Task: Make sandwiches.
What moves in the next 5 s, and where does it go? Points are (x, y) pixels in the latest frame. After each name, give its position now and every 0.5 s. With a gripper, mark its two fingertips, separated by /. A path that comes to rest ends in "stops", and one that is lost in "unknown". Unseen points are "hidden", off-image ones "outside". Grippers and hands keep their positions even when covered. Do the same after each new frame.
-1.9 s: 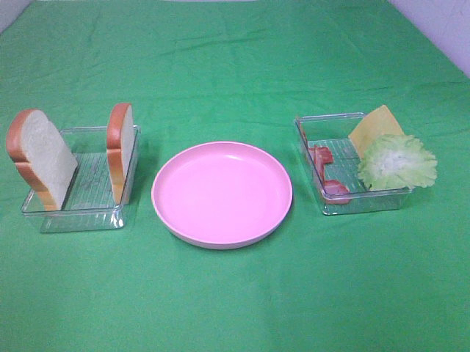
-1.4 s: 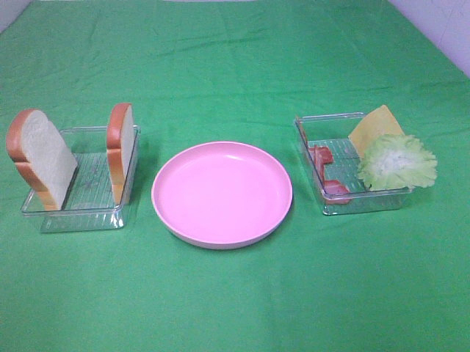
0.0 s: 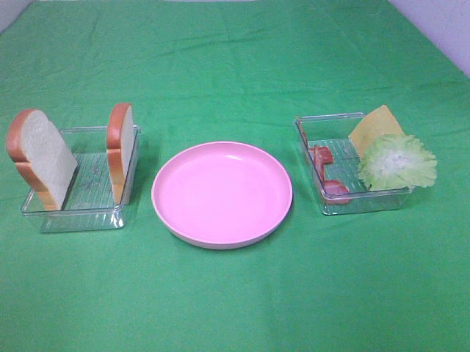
white bread slice: (120, 151) (120, 151) (120, 151) (120, 151) (120, 151) (120, 151) (120, 151) (120, 151) (117, 153) (116, 141) (177, 141)
left gripper: outside outside outside outside outside outside (70, 97)/(128, 98) (83, 135)/(136, 137) (99, 139)/(124, 144) (99, 126)/(120, 131) (157, 131)/(175, 130)

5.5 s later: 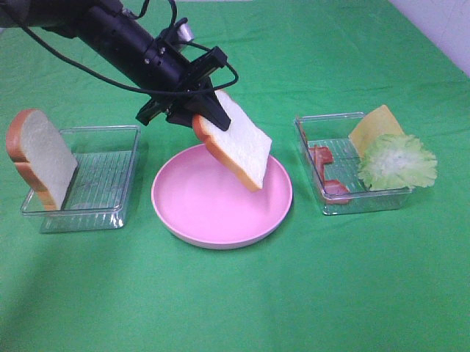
white bread slice: (234, 141) (236, 167) (245, 174) (235, 180) (222, 191) stops
left gripper: (212, 136)/(226, 130) (214, 161)/(229, 155) (224, 167)/(240, 161) (198, 167)/(235, 158) (173, 138)/(219, 132) (102, 15)/(158, 21) outside outside outside outside outside

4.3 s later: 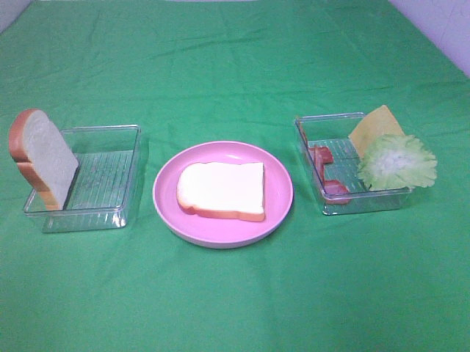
green lettuce leaf: (397, 163) (397, 163) (397, 163) (397, 163) (397, 163) (398, 163) (398, 162) (398, 156) (407, 139) (355, 113) (245, 114)
right gripper: outside (449, 125)/(469, 133) (410, 119)/(456, 129) (421, 121)/(466, 137) (417, 135)/(454, 156) (405, 146)/(440, 170) (401, 149)/(428, 166) (408, 147)/(416, 153) (416, 132)/(421, 136) (363, 106)/(368, 113) (250, 108)/(255, 116)

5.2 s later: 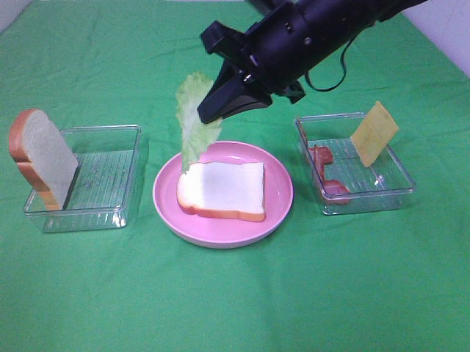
green lettuce leaf: (197, 119) (172, 153) (195, 164) (209, 179) (219, 181) (221, 183) stops
right gripper: (200, 114)/(204, 122) (173, 146)/(177, 153) (197, 158)/(200, 164) (216, 169)/(227, 174) (216, 151)/(258, 157) (281, 141)/(329, 138) (316, 142)/(363, 137) (302, 155)/(341, 154) (302, 161)/(333, 160) (308, 162)/(332, 160) (315, 161)/(332, 159)

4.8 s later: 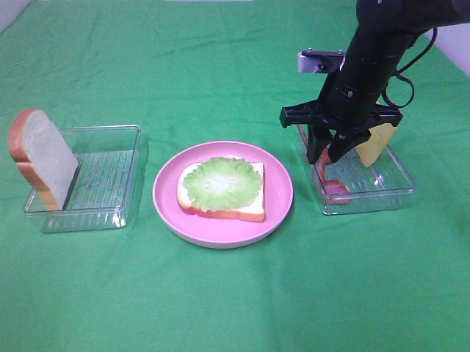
bacon strip: (329, 181) (331, 176) (327, 145) (282, 109) (220, 110) (183, 136) (185, 163) (210, 179) (216, 186) stops
right gripper: (311, 163)/(333, 161) (320, 157)/(330, 156) (322, 126)/(327, 126) (280, 84)/(284, 88) (216, 79)/(220, 86) (180, 107)/(184, 114) (189, 136)/(193, 142) (219, 151)/(234, 158) (231, 142)/(268, 151) (271, 110)/(318, 111) (299, 96)/(344, 90)

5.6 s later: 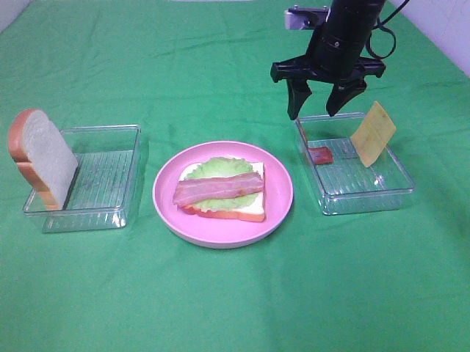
bacon strip: (313, 147) (313, 147) (313, 147) (313, 147) (314, 147) (314, 134) (281, 98) (222, 106) (182, 135) (179, 144) (176, 152)
right gripper: (293, 119)/(331, 115) (292, 125)/(325, 122) (291, 130)/(321, 127) (295, 134)/(318, 132) (303, 139)/(313, 137) (310, 123)/(314, 123) (284, 81)/(289, 85) (229, 89)/(233, 95) (186, 120)/(191, 126) (181, 129)/(185, 135) (175, 138)/(179, 144)

